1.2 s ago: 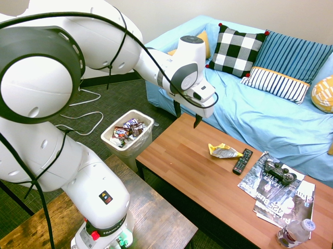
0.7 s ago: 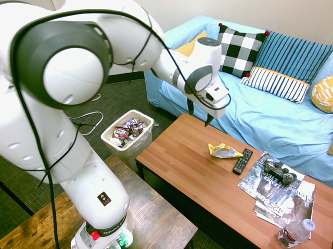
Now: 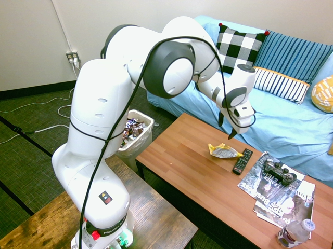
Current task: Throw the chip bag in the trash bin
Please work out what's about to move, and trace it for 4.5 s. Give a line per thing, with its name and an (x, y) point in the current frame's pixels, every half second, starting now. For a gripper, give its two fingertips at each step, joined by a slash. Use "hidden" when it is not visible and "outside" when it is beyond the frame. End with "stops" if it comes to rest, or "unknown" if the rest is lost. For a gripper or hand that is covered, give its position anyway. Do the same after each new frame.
yellow and silver chip bag: (225, 151) (225, 151) (225, 151) (225, 151) (223, 147) (219, 140) (212, 132) (180, 121) (147, 111) (130, 105)
gripper: (229, 136)/(220, 124) (231, 150)/(224, 138) (231, 156)/(225, 144) (233, 156)/(227, 144) (230, 154)/(226, 146) (229, 151)/(227, 147) (219, 123)/(219, 123) (181, 89)/(181, 89) (149, 89)/(149, 89) (131, 104)/(131, 104)

